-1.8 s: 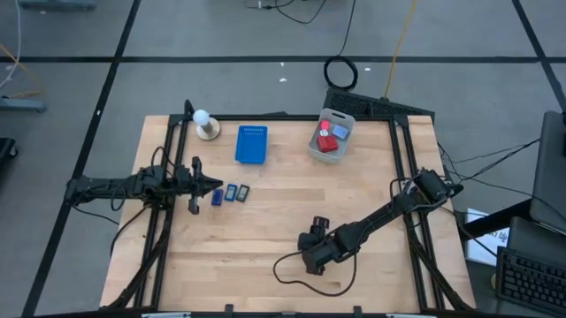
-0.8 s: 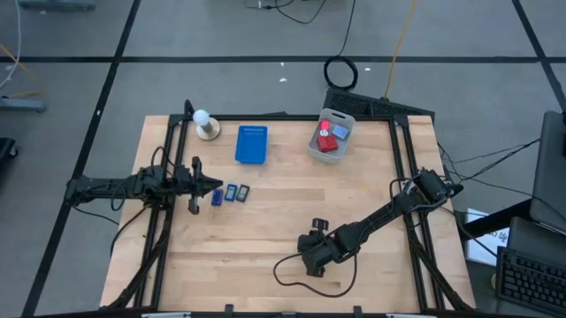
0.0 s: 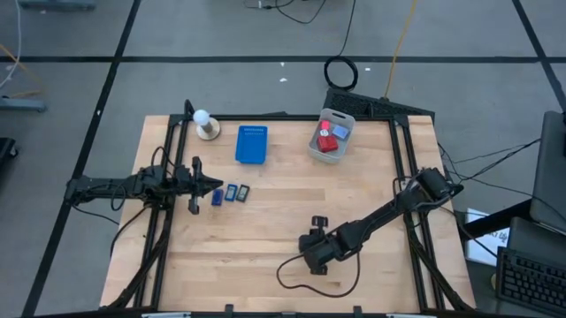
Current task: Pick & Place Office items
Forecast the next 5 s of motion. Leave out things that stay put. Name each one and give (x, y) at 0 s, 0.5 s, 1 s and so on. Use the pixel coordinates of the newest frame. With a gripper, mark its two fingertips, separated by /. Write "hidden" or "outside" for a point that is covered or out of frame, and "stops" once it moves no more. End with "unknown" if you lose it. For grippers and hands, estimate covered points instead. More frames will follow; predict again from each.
small purple and white stamp: hidden hidden (305, 252) (334, 228) (348, 213) (345, 202) (348, 177) (351, 152) (345, 135) hidden hidden
robot's right gripper: (305, 248)/(306, 240) (291, 257)/(290, 249) (297, 259)/(295, 251) (329, 234)/(327, 225) (345, 217)/(343, 209) (341, 206)/(341, 198) (339, 171)/(341, 165) (346, 149)/(351, 144) (343, 136)/(348, 131) (326, 128)/(330, 123) (331, 119)/(336, 116)

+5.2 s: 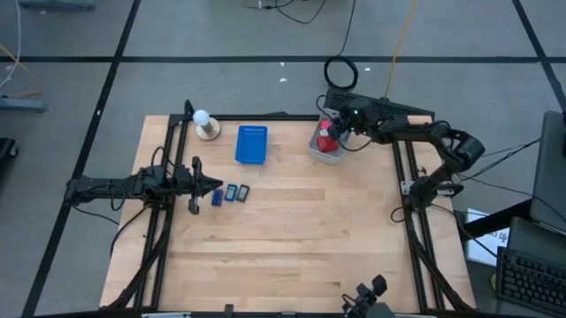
robot's right gripper: (331, 119)/(336, 115) (328, 122)/(333, 118) (328, 125)/(333, 122) (327, 124)/(332, 121) (326, 125)/(331, 121) (325, 126)/(332, 120) (324, 125)/(332, 119) (319, 123)/(326, 116) (309, 130)/(316, 120) (311, 155)/(315, 142) (322, 176)/(323, 162)

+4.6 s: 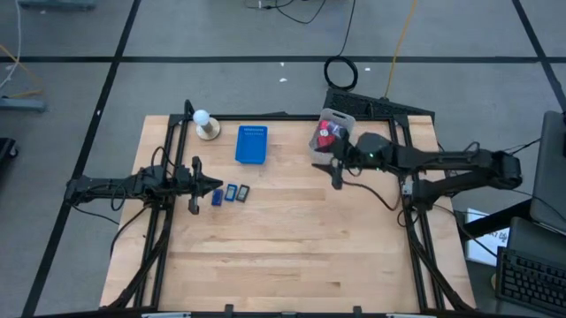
robot's right gripper: (313, 160)/(315, 147) (326, 177)/(326, 163) (340, 180)/(341, 166) (357, 178)/(357, 164) (360, 178)/(360, 165) (362, 179)/(361, 166) (363, 179)/(363, 165) (359, 181)/(359, 168) (356, 184)/(356, 171) stops

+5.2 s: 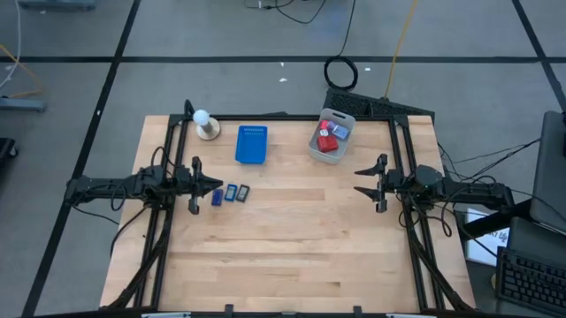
robot's left gripper: (223, 182)/(223, 183) (219, 176)/(219, 177) (215, 160)/(216, 161) (217, 154)/(220, 161) (229, 171)/(233, 183) (218, 185)/(226, 192) (214, 197)/(224, 202) (209, 196)/(221, 203) (208, 197)/(220, 202) (208, 192)/(220, 195) (207, 192)/(220, 197)

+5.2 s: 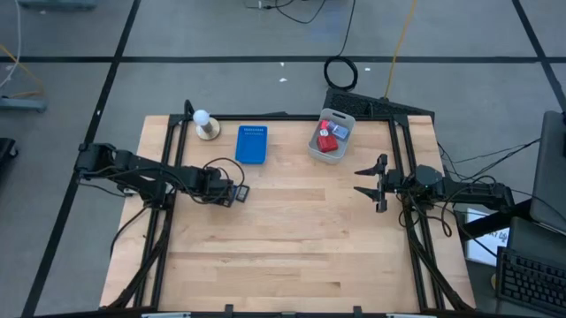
dark blue eraser: hidden hidden hidden hidden hidden hidden (224, 192) (235, 190) hidden hidden hidden
robot's left gripper: (207, 192)/(220, 197) (207, 193)/(219, 197) (208, 193)/(219, 197) (209, 194)/(218, 198) (210, 195)/(217, 198) (210, 196)/(217, 200) (213, 191)/(220, 195) (235, 182)/(239, 185) (238, 185)/(240, 188) (234, 186)/(242, 198) (233, 177)/(239, 190)

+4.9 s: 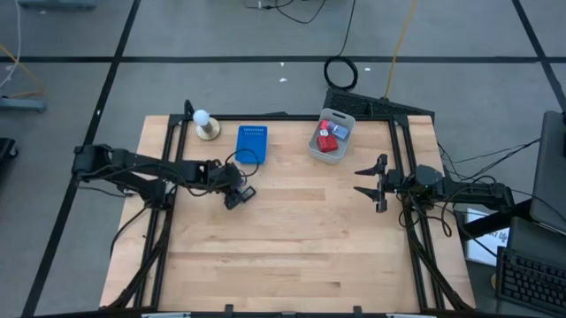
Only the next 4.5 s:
dark blue eraser: hidden (235, 181) (232, 185) (232, 185) (233, 185) (235, 176) (240, 159) (240, 142) (243, 132) (248, 131)
robot's left gripper: (233, 180)/(239, 192) (225, 174)/(236, 187) (227, 177)/(236, 190) (228, 180)/(235, 191) (230, 183)/(234, 189) (231, 174)/(235, 181) (238, 161)/(242, 168) (239, 140)/(245, 146) (237, 129)/(244, 134) (246, 135)/(252, 140)

